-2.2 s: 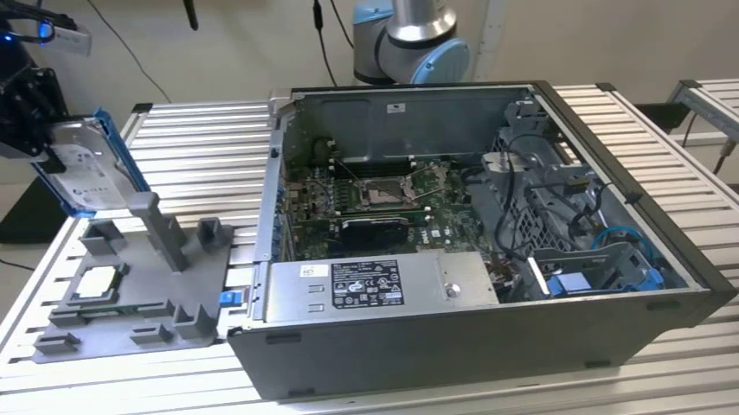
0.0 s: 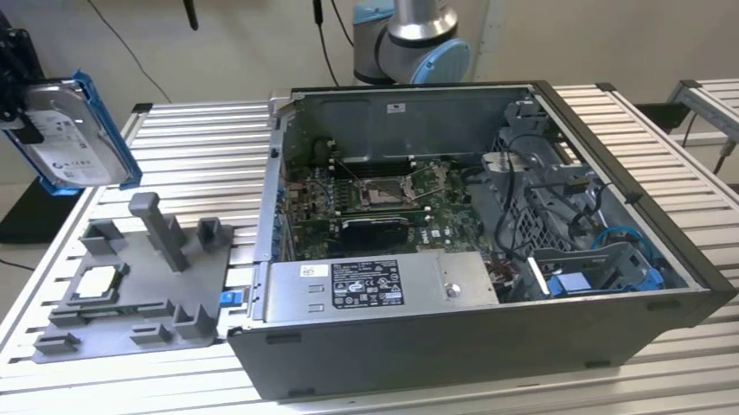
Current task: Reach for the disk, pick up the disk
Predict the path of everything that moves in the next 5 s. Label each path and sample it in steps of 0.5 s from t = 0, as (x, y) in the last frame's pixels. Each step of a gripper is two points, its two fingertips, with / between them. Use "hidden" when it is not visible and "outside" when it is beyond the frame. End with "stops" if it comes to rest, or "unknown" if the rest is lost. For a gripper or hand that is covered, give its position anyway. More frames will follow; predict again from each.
hard disk in blue caddy: (72, 134) (67, 128) (62, 120) (57, 113) (54, 107) (49, 101) (46, 94) (42, 88) (35, 73) (28, 58) (23, 45)
gripper: (38, 142)/(38, 142) (32, 134)/(32, 134) (26, 127)/(26, 127) (21, 120)/(21, 120) (16, 114)/(16, 114) (11, 107)/(11, 107) (7, 102)/(7, 102) (2, 95)/(2, 95) outside outside outside

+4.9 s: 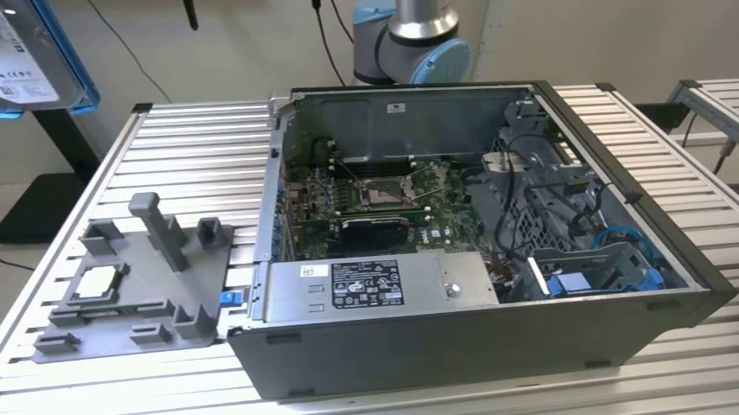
hard disk in blue caddy: (24, 47) (20, 36) (17, 28) (17, 27) (18, 27) (26, 27) (35, 27) (46, 26) (58, 25) (71, 25) (84, 25)
gripper: outside outside outside outside outside outside outside outside outside (16, 6)/(16, 6) (32, 5)/(32, 5)

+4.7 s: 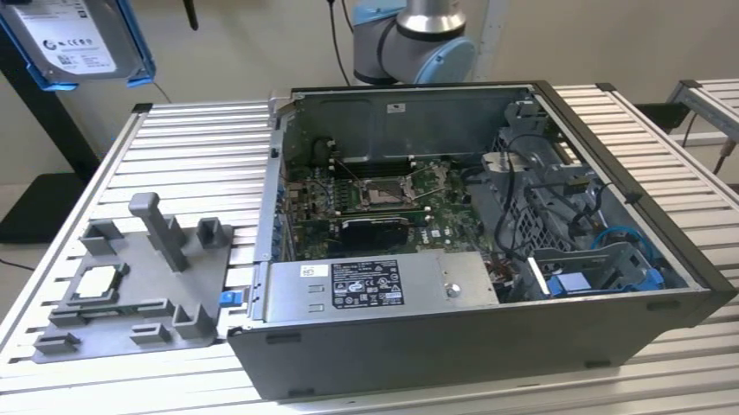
hard disk in blue caddy: (76, 25) (90, 25) (103, 25) (117, 24) (131, 24) (146, 24) (161, 23) (175, 23) (188, 22) (202, 22) (216, 22)
gripper: (22, 6)/(22, 6) (38, 5)/(38, 5) (55, 5)/(55, 5) (71, 4)/(71, 4) (87, 4)/(87, 4) (103, 3)/(103, 3) (119, 3)/(119, 3) (133, 2)/(133, 2) (146, 2)/(146, 2) (160, 1)/(160, 1) (176, 1)/(176, 1)

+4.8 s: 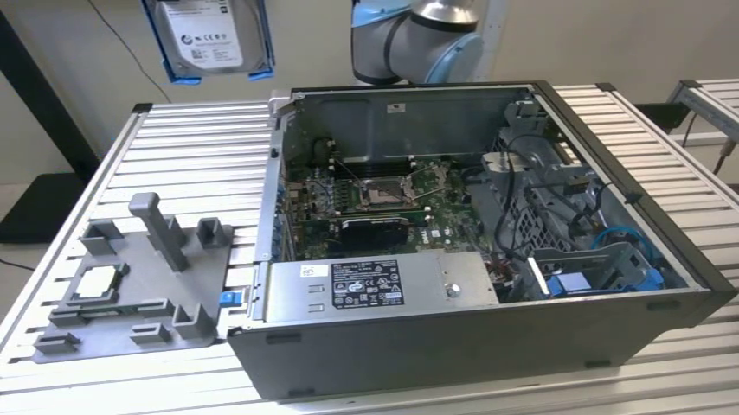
hard disk in blue caddy: (210, 22) (224, 21) (238, 21) (252, 20) (266, 20) (279, 19) (292, 18) (305, 17) (317, 17) (329, 17) (342, 17)
gripper: (169, 1)/(169, 1) (185, 1)/(185, 1) (201, 0)/(201, 0) outside outside outside outside outside outside outside outside

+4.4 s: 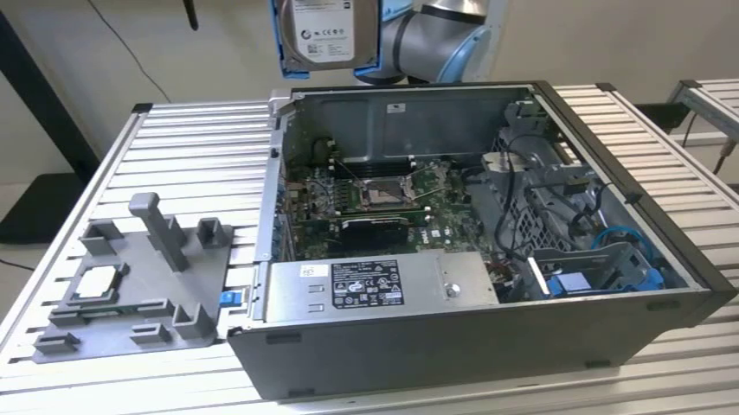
hard disk in blue caddy: (327, 17) (339, 17) (352, 17) (364, 16) (376, 16) (391, 16) (407, 15) (423, 15) (439, 14) (453, 14) (467, 13)

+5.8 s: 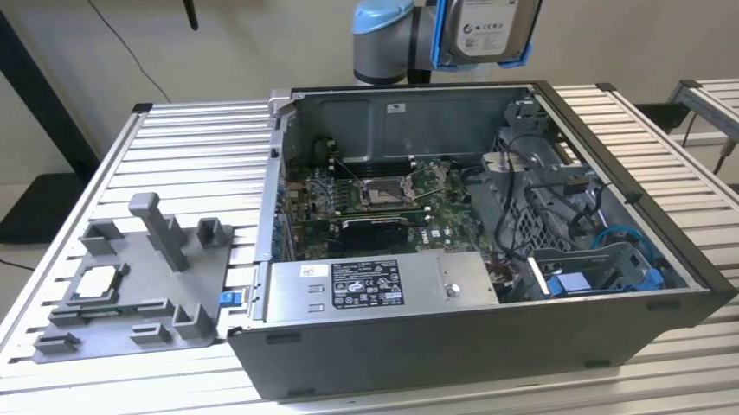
hard disk in blue caddy: (487, 12) (498, 12) (504, 12) (505, 12) (505, 12) (510, 13) (520, 16) (530, 19) (539, 21) (548, 25) (557, 28)
gripper: outside outside outside outside outside outside outside (510, 4)/(510, 4) (519, 7)/(519, 7) (527, 9)/(527, 9) (534, 12)/(534, 12)

